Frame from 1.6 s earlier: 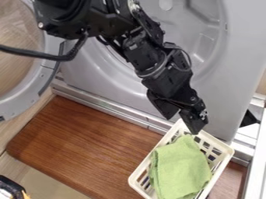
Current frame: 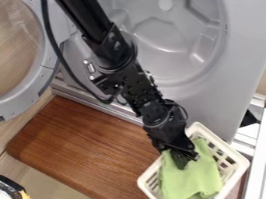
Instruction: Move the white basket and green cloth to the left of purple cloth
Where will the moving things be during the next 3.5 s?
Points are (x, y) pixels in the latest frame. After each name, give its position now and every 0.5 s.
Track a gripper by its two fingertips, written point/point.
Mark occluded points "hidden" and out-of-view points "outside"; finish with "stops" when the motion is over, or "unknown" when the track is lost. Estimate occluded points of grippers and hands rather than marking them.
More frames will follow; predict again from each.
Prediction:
white plastic basket: (193, 173) (186, 160) (178, 147) (135, 146) (104, 149) (99, 149) (95, 150) (90, 150)
green cloth: (190, 174) (182, 159) (175, 144) (132, 143) (101, 147) (97, 149) (93, 151) (90, 152)
black robot gripper: (182, 169)/(175, 162) (171, 153)/(165, 147) (160, 138)/(155, 132) (119, 139)/(113, 134) (89, 145)/(82, 140) (90, 140)/(77, 134) (92, 135)/(72, 129) (94, 129)/(67, 123)

